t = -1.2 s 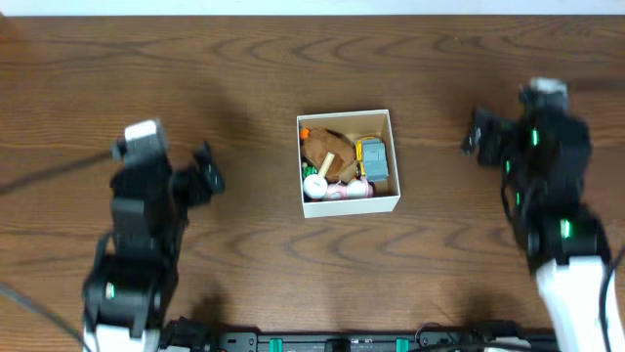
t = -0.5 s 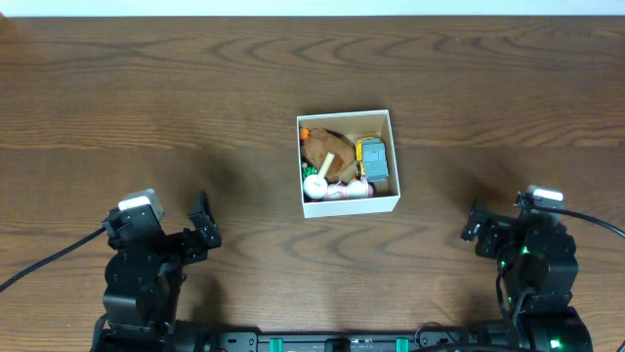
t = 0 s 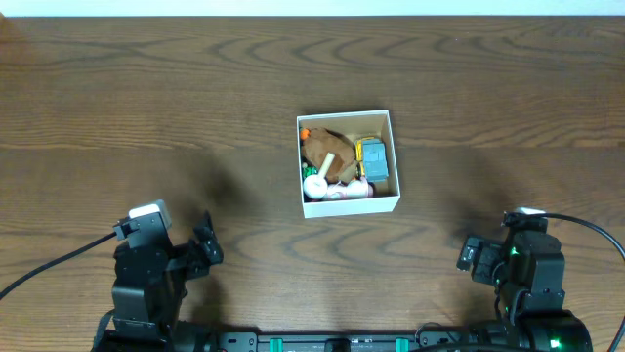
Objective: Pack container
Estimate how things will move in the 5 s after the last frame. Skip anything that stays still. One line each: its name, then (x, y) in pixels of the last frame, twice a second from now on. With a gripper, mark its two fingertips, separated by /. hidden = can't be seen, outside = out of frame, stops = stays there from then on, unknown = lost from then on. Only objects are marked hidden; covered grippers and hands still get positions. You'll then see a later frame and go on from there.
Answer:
robot's left gripper: (153, 229)/(206, 217) (155, 244)/(207, 231) (155, 244)/(207, 232) (155, 245)/(207, 232) (155, 245)/(207, 232) (155, 245)/(207, 232) (157, 247)/(209, 237) (149, 197)/(206, 195) (141, 192)/(200, 188) (153, 203)/(205, 195) (161, 202)/(212, 195)
robot's right gripper: (469, 233)/(523, 245) (470, 244)/(524, 255) (480, 211)/(535, 220) (469, 190)/(522, 196) (458, 194)/(511, 196) stops

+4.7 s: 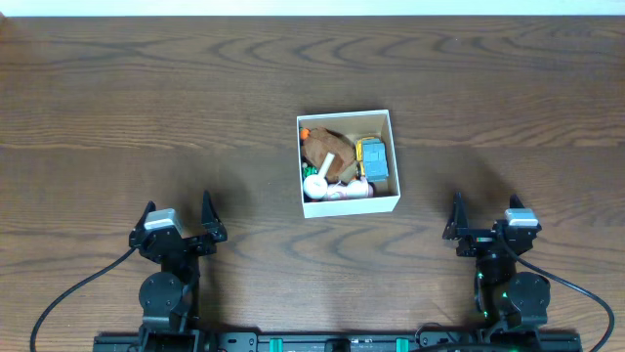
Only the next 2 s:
robot's left gripper: (154, 204)/(205, 194) (169, 200)/(219, 197) stops

